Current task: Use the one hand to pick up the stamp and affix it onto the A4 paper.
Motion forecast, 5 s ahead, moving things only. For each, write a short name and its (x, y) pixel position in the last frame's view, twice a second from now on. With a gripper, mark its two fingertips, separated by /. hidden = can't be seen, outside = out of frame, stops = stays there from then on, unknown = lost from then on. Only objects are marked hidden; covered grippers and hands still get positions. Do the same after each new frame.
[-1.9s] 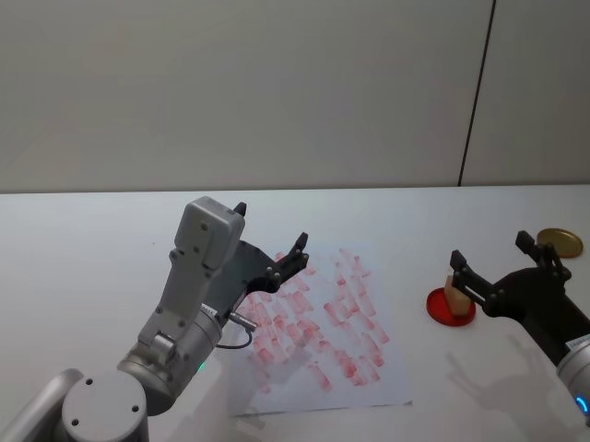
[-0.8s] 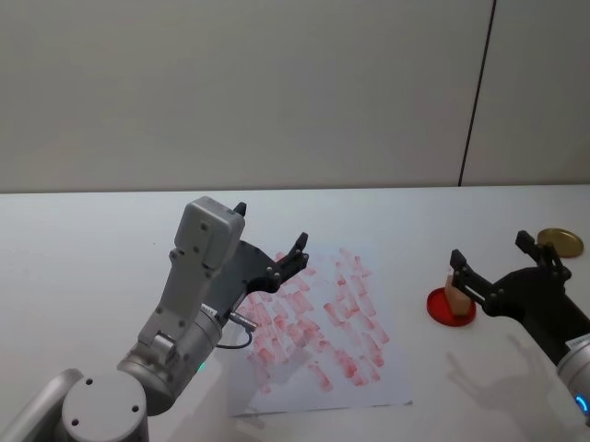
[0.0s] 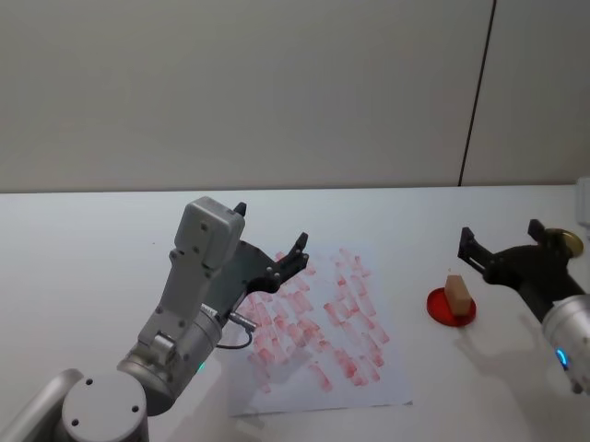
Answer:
wooden stamp: (457, 296) (457, 296) (457, 296) (458, 296) (460, 296) (461, 297) (460, 270) (441, 221) (401, 233) (380, 254) (373, 272)
robot's right gripper: (462, 236)/(525, 227) (443, 253)/(503, 247) (436, 272)/(490, 268) (446, 283)/(473, 281) (451, 290)/(463, 289) (453, 293)/(465, 292) (455, 266)/(467, 264) (435, 209)/(448, 207) (393, 222)/(405, 218) (371, 263)/(382, 259) (363, 274)/(374, 271)

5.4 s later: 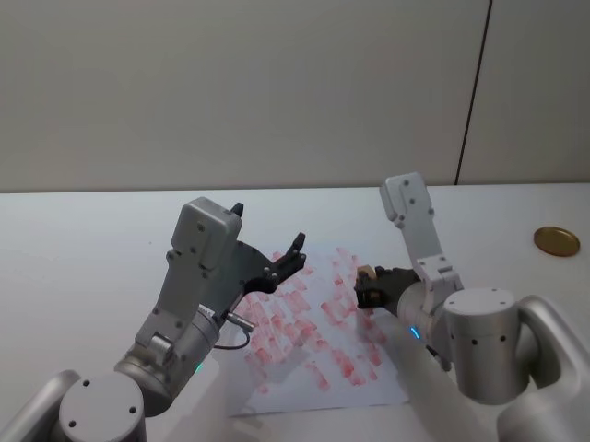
wooden stamp: (368, 285) (368, 288) (369, 291) (371, 285) (379, 249) (387, 212) (423, 204) (455, 232) (468, 267) (468, 288) (466, 297)
robot's right gripper: (363, 277)/(374, 274) (365, 283)/(376, 279) (363, 290)/(374, 286) (363, 294)/(374, 291) (366, 276)/(377, 273) (377, 210)/(388, 207) (419, 187)/(432, 184) (456, 230)/(469, 228) (464, 266)/(477, 263) (458, 281)/(475, 278) (443, 274)/(486, 266)

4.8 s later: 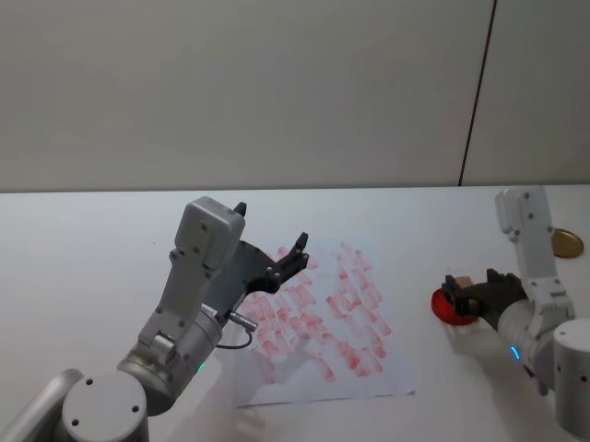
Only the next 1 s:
robot's right gripper: (448, 282)/(481, 276) (441, 257)/(500, 246) (464, 221)/(530, 207)

